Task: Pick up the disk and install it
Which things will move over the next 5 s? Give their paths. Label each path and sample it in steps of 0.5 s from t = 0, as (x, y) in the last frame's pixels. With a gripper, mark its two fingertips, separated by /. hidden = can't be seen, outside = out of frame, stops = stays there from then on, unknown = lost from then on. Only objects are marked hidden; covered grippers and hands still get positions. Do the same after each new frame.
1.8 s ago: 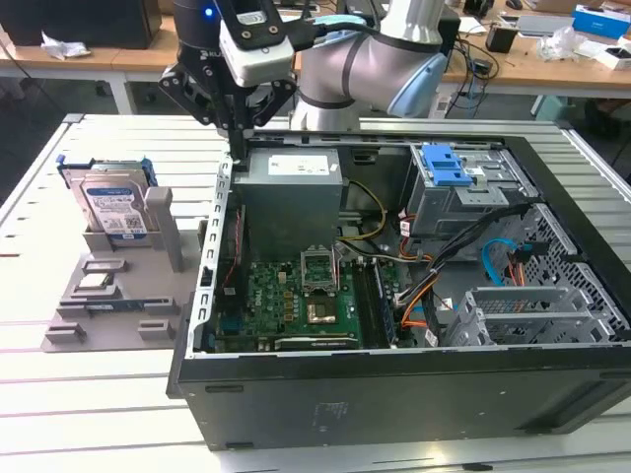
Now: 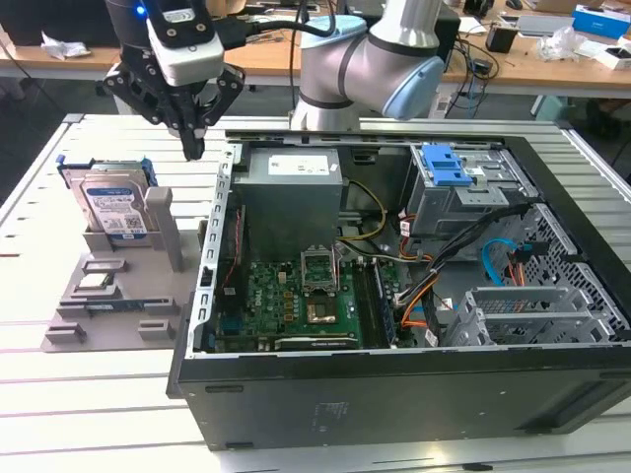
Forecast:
black two-finger robot gripper: (190, 160)/(198, 159) (180, 160)/(188, 159) (171, 160)/(178, 159) (159, 159)/(167, 158) (149, 159)/(157, 158) (140, 160)/(147, 159) (123, 160)/(131, 158) (110, 160)/(118, 158) (102, 160)/(109, 158) (91, 160)/(99, 158) (79, 159)/(87, 157)

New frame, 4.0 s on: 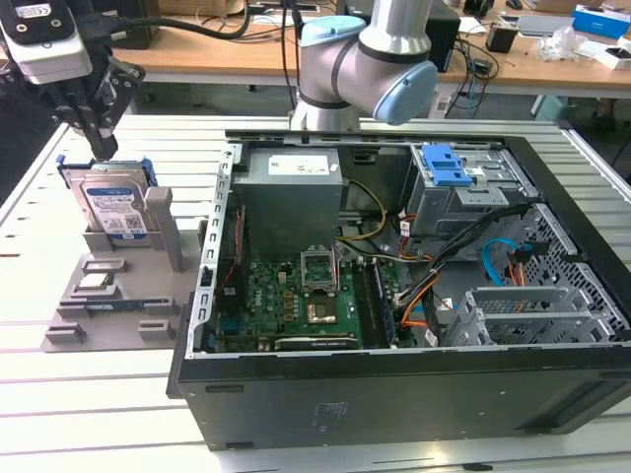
black two-finger robot gripper: (102, 160)/(109, 158) (91, 160)/(99, 158) (79, 159)/(87, 157) (67, 159)/(75, 157) (52, 159)/(60, 157) (37, 159)/(44, 157) (22, 160)/(30, 158) (13, 159)/(20, 157) (11, 156)/(19, 154) (14, 151)/(22, 149) (17, 147)/(25, 145)

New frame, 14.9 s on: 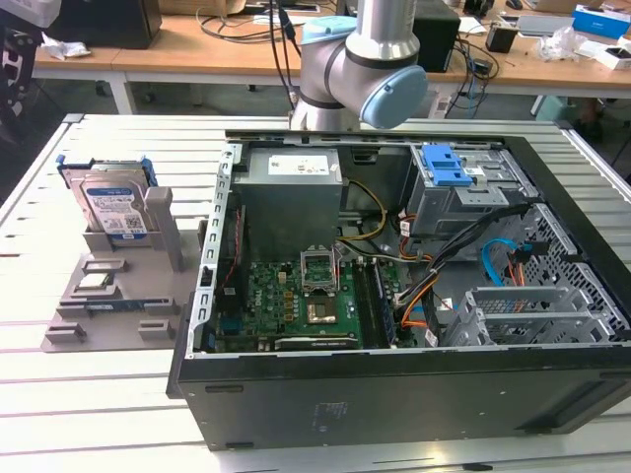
black two-finger robot gripper: (13, 143)/(19, 138) (12, 143)/(18, 138) (11, 143)/(17, 138) (11, 143)/(16, 138) (11, 143)/(15, 138) (10, 143)/(14, 137) (9, 142)/(13, 137) (9, 142)/(13, 137) (9, 142)/(13, 136) (6, 143)/(17, 126) (9, 143)/(24, 120)

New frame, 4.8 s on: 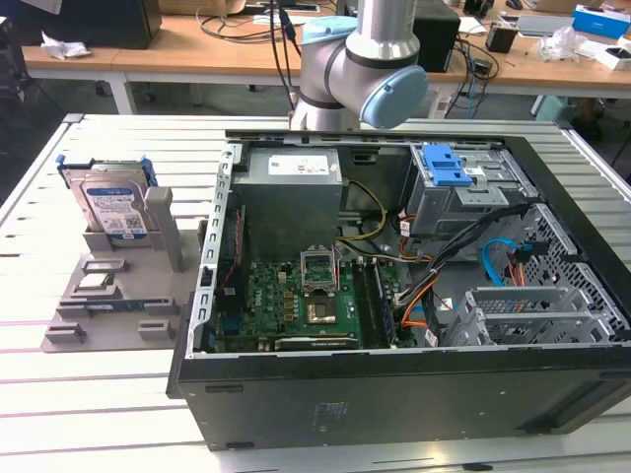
black two-finger robot gripper: (5, 144)/(20, 120) (16, 142)/(31, 119) (27, 141)/(43, 118) (38, 139)/(55, 116) (52, 138)/(69, 115) (66, 136)/(82, 114) (80, 134)/(96, 113) (94, 132)/(109, 111) (97, 138)/(112, 116) stops

